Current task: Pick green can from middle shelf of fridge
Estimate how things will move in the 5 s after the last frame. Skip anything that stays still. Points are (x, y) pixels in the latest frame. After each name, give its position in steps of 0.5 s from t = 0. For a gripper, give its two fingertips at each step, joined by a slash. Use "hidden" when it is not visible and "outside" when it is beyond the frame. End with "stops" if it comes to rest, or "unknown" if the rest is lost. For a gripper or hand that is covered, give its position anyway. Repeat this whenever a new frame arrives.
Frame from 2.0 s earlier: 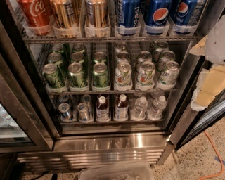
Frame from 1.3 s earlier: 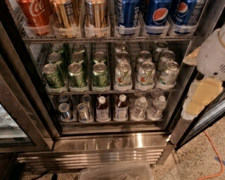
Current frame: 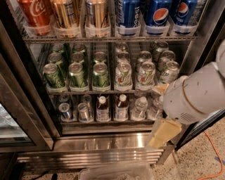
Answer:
gripper: (152, 89)/(148, 149) (140, 93)/(123, 148) (138, 94)/(118, 148) (127, 91)/(101, 141) (111, 89)/(84, 138) (104, 88)/(78, 139) (104, 86)/(76, 136) (102, 81)/(69, 126) (101, 78)/(65, 118) (101, 78)/(62, 116) (100, 77)/(60, 114)

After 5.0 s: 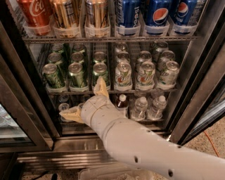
gripper: (100, 77)/(60, 114) (95, 78)/(53, 112) (92, 76)/(49, 106) (94, 74)/(53, 99) (95, 74)/(55, 94) (92, 74)/(60, 91) (86, 73)/(64, 84) (85, 72)/(64, 81) (84, 71)/(64, 79) (85, 71)/(64, 79) (87, 70)/(64, 78)

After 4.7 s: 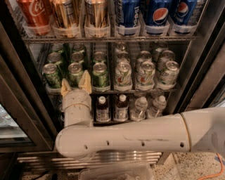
green can: (77, 76) (77, 76) (77, 76) (77, 76) (77, 76) (77, 76) (76, 75) (75, 73) (74, 70) (73, 68) (78, 73)
gripper: (86, 70)/(64, 79) (88, 70)/(64, 78) (89, 69)/(64, 77) (89, 69)/(65, 76) (87, 69)/(66, 75) (86, 69)/(66, 76) (85, 68)/(65, 75) (84, 66)/(64, 74) (84, 64)/(63, 71) (84, 61)/(61, 69) (90, 67)/(66, 76)

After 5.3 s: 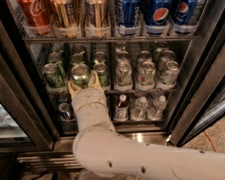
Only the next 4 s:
green can: (82, 77) (111, 73) (128, 76) (134, 80) (135, 81) (130, 85) (124, 92) (121, 94) (118, 95)
green can: (79, 66) (78, 74) stops
green can: (80, 57) (79, 63) stops
gripper: (95, 71)/(70, 81) (123, 69)/(99, 78) (139, 72)/(116, 83) (144, 76)/(122, 88) (145, 76)/(123, 89) (139, 78)/(118, 93) (131, 82)/(115, 101) (127, 82)/(112, 104) (122, 83)/(109, 107)

